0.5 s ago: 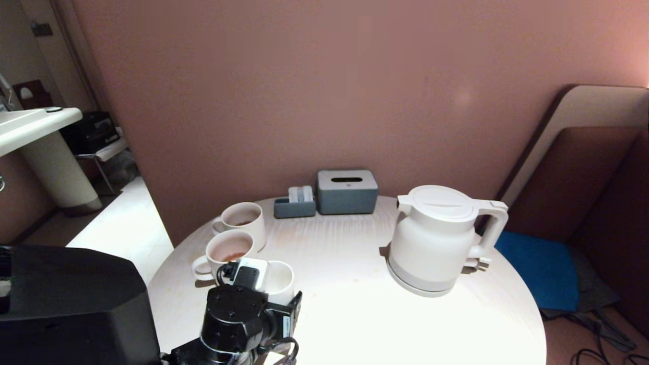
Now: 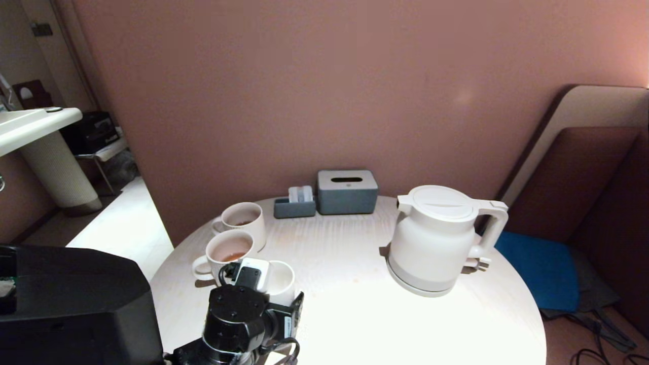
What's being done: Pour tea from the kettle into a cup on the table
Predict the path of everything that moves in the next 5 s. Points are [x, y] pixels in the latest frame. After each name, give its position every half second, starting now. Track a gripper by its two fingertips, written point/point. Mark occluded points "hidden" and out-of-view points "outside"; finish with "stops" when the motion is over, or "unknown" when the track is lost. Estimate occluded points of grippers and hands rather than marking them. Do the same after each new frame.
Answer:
robot's left gripper: [263, 281]/[303, 289] [261, 276]/[307, 285] [255, 284]/[303, 296] [239, 288]/[290, 304] [210, 291]/[264, 312] [175, 296]/[233, 316] [86, 280]/[159, 301] outside/[21, 327] outside outside outside

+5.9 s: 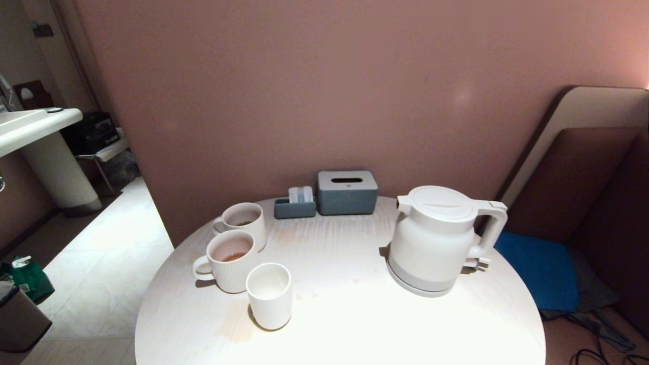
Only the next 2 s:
white handleless cup: [269, 296] [272, 307] [275, 322] stops

